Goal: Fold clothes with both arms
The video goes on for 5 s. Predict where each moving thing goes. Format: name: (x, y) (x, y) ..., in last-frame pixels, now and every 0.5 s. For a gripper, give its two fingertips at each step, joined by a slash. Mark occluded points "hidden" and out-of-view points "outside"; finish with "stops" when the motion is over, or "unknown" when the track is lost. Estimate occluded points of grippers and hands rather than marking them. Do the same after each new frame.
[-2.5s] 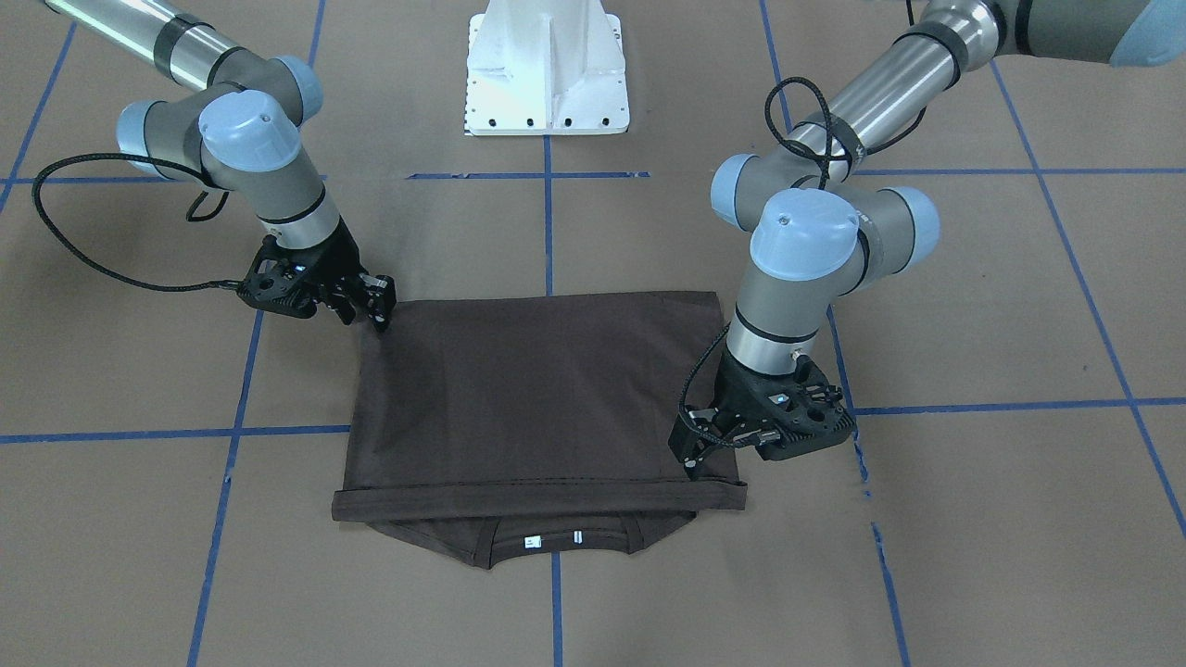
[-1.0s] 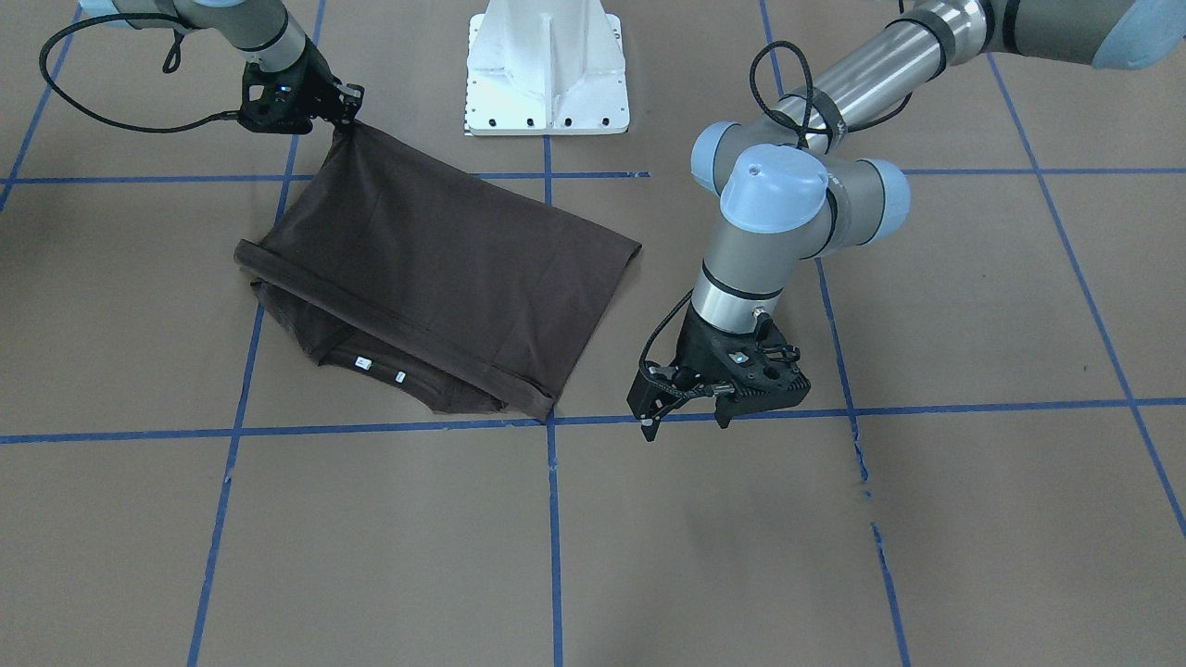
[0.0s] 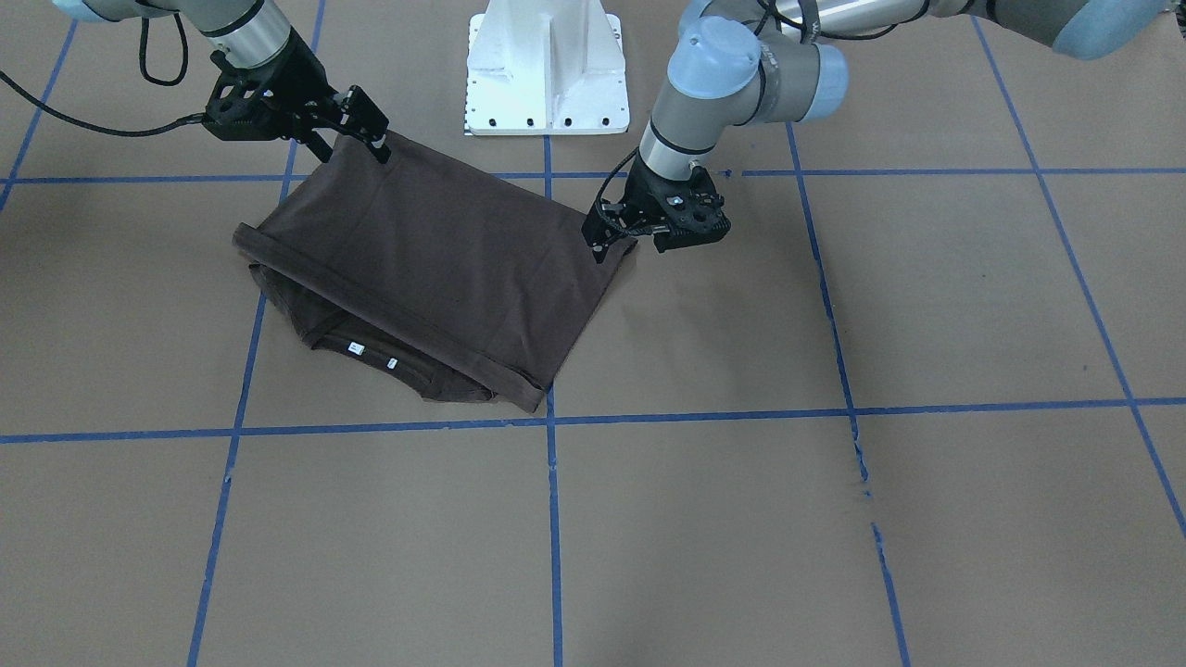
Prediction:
dark brown T-shirt: (434, 272) (434, 272) (434, 272) (435, 270) (460, 300) (495, 346) (523, 383) (528, 391) stops
robot's left gripper: (655, 251)/(598, 260) (639, 248)/(587, 262) (630, 262)/(601, 272) (625, 259)/(624, 260) (649, 309)/(648, 309) (666, 445)/(665, 445) (642, 537)/(641, 538) (630, 553)/(620, 554) (689, 522)/(621, 520) (734, 414)/(660, 408) (735, 349)/(660, 339)
robot's right gripper: (385, 160)/(332, 160) (384, 184)/(330, 183) (383, 188)/(329, 187) (382, 189)/(329, 188) (381, 190)/(328, 188) (381, 191)/(328, 189) (381, 192)/(328, 190) (380, 195)/(326, 192) (380, 224)/(323, 221) (440, 258)/(377, 251) (470, 238)/(408, 231)

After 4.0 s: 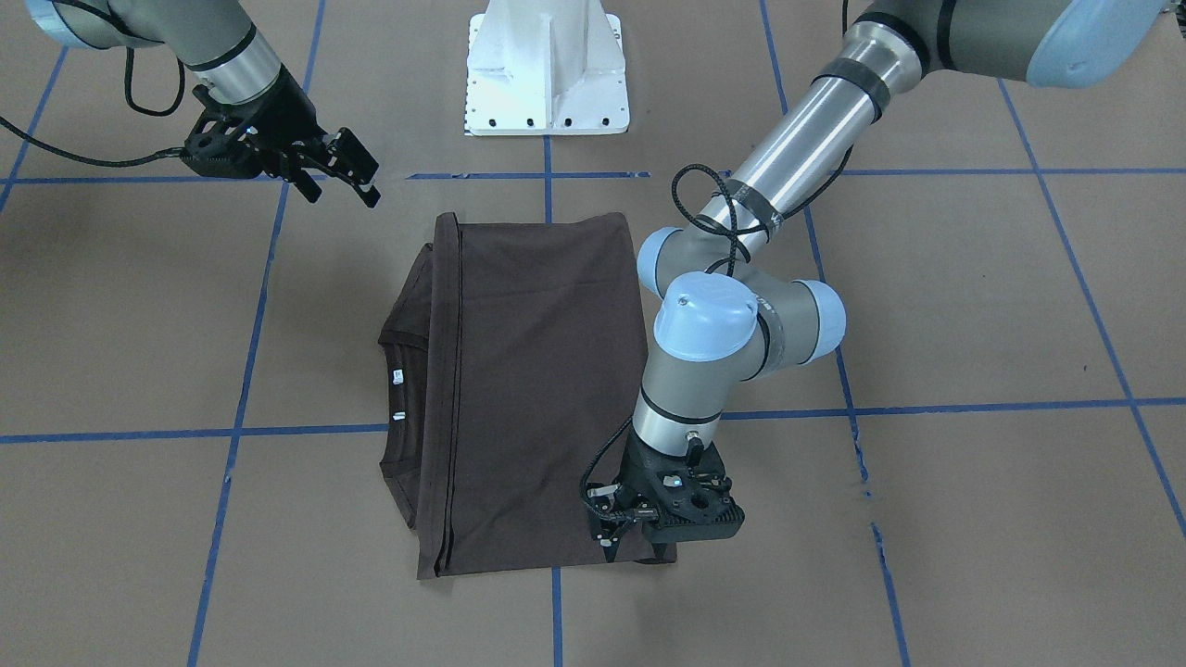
robot's left gripper: (688, 524)/(620, 522) (733, 416)/(660, 410) (735, 349)/(660, 339) (730, 344)/(656, 335) (725, 342)/(652, 333) (723, 341)/(649, 331) (720, 340)/(647, 330) (714, 337)/(641, 327) (711, 334)/(637, 323) (677, 290)/(613, 290) (636, 216)/(585, 234)
robot's right gripper: (379, 224)/(323, 220) (439, 258)/(376, 251) (470, 239)/(408, 231) (467, 232)/(407, 222) (462, 233)/(403, 222) (452, 232)/(393, 218) (436, 240)/(377, 224) (410, 254)/(350, 236) (395, 259)/(331, 242) (430, 248)/(362, 241) (445, 234)/(376, 231)

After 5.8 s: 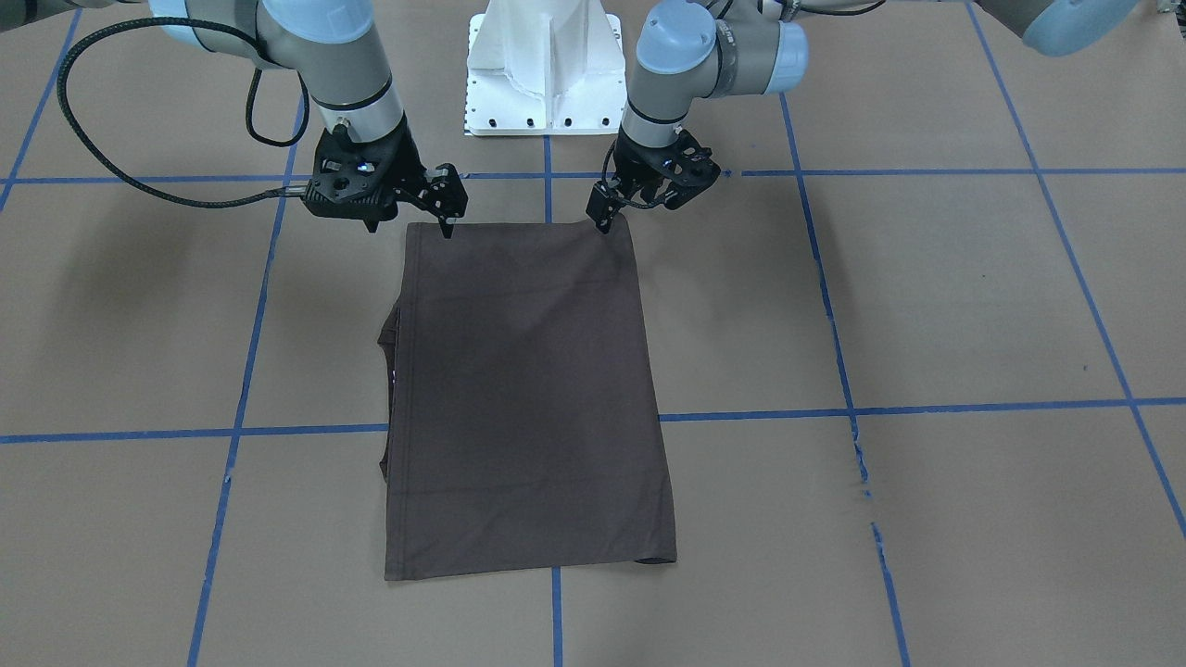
robot's left gripper: (644, 205)/(602, 231) (642, 209)/(601, 236) (637, 217)/(598, 243) (627, 225)/(600, 243) (613, 230)/(608, 233) stops
robot's right gripper: (446, 234)/(378, 229) (445, 233)/(376, 229) (443, 234)/(375, 229) (442, 234)/(374, 229) (438, 234)/(369, 228) (433, 231)/(366, 224) (462, 214)/(406, 195) (464, 237)/(414, 213) (463, 263)/(414, 238) (458, 260)/(410, 234) (453, 259)/(405, 233)

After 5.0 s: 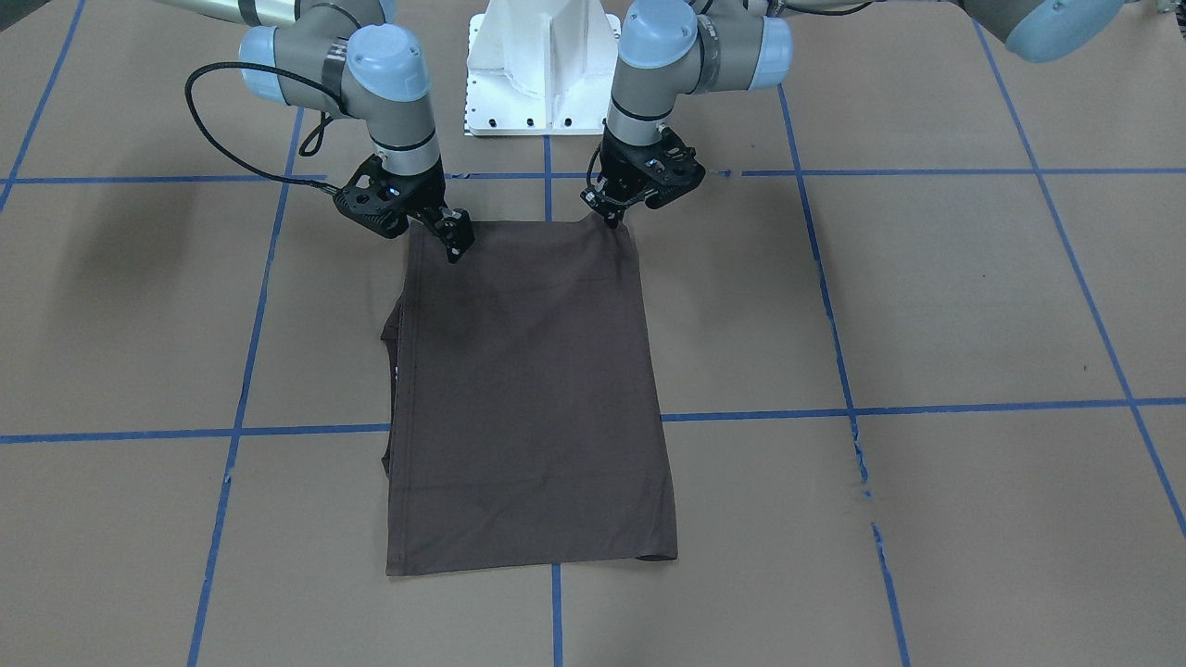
dark brown T-shirt: (528, 396) (527, 396) (526, 394) (526, 392) (525, 390) (525, 385) (539, 342) (553, 309) (558, 356) (554, 372) (550, 387)
robot's left gripper: (612, 226)/(611, 227) (612, 226)/(610, 227) (612, 226)/(611, 227) (613, 227)/(612, 228) (612, 227)/(611, 227) (611, 193)/(610, 194) (622, 126)/(621, 126) (629, 151)/(627, 151) (638, 257)/(637, 257) (646, 345)/(645, 345) (727, 464)/(693, 478)
robot's right gripper: (453, 259)/(405, 233) (452, 258)/(407, 234) (444, 254)/(420, 241) (447, 249)/(429, 240) (442, 246)/(440, 245) (450, 222)/(448, 221) (449, 170)/(447, 169) (463, 204)/(461, 203) (469, 296)/(467, 295) (480, 392)/(478, 390) (451, 467)/(430, 452)

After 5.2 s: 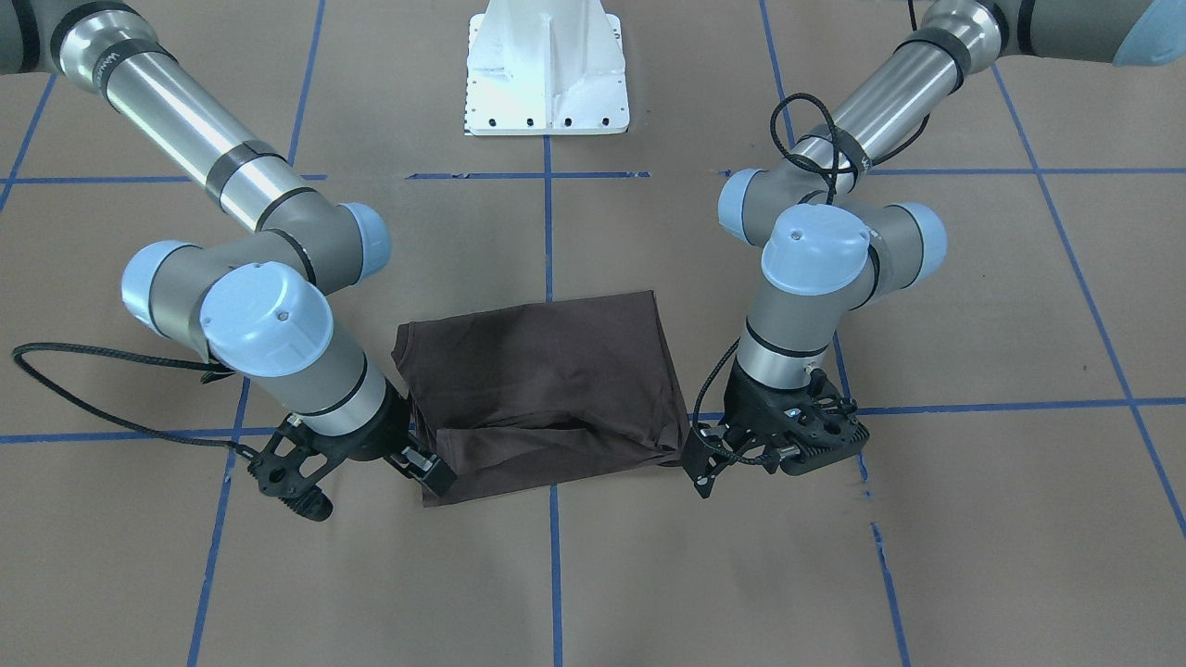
robot's left gripper: (762, 473)/(704, 492) (811, 459)/(745, 473) (983, 479)/(905, 490) (1036, 485)/(953, 496) (1041, 482)/(958, 493) (1045, 481)/(962, 492) (1052, 480)/(969, 493) (983, 471)/(906, 482) (797, 431)/(731, 434) (707, 437)/(651, 436) (678, 434)/(637, 433)
robot's right gripper: (442, 485)/(403, 457) (449, 465)/(388, 432) (537, 392)/(468, 373) (589, 366)/(522, 352) (596, 401)/(530, 391) (596, 451)/(528, 449) (623, 496)/(548, 501) (605, 516)/(526, 519) (496, 518)/(405, 518) (354, 508)/(258, 511) (333, 507)/(238, 509)

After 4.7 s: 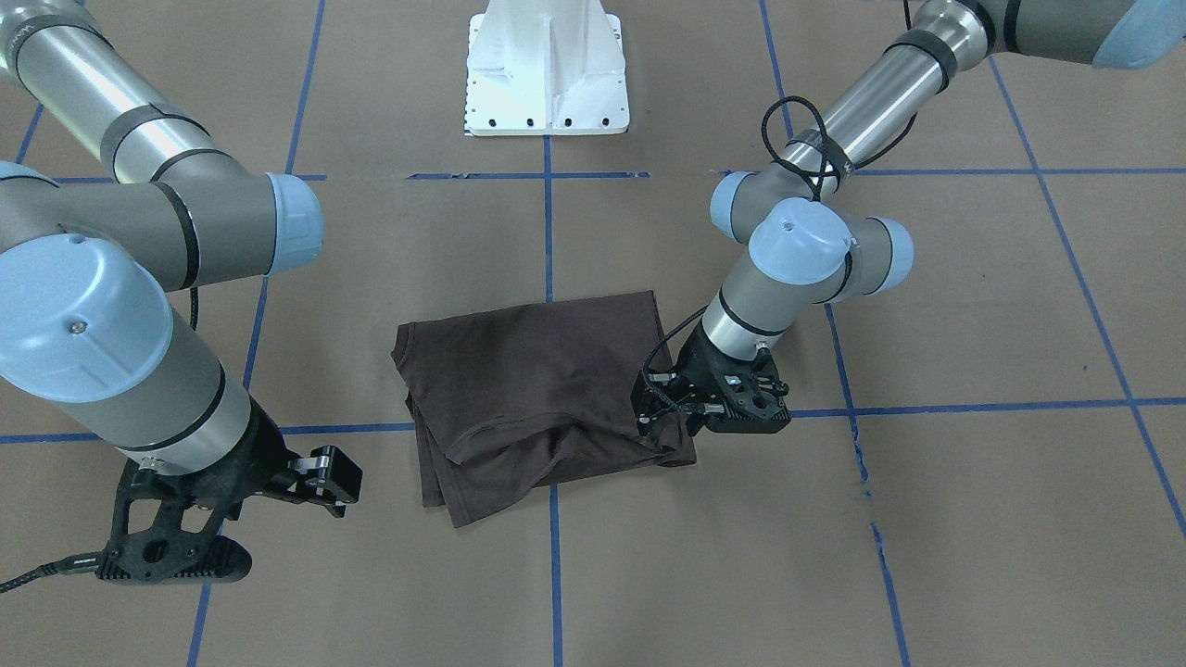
dark brown T-shirt: (545, 398) (545, 398) (545, 398) (546, 402) (549, 409) (553, 415) (565, 422) (578, 429) stops
robot's left gripper: (690, 433)/(640, 431) (679, 440)/(638, 440) (681, 445)/(642, 445) (681, 450)/(651, 451) (669, 453)/(667, 453) (701, 478)/(699, 478) (728, 493)/(715, 493) (842, 503)/(777, 504) (1092, 445)/(1003, 434) outside outside
robot's right gripper: (340, 507)/(244, 510) (332, 507)/(237, 510) (331, 507)/(236, 509) (329, 504)/(234, 507) (323, 499)/(229, 502) (319, 497)/(226, 500) (318, 496)/(225, 499) (239, 466)/(147, 467) (28, 376)/outside outside outside

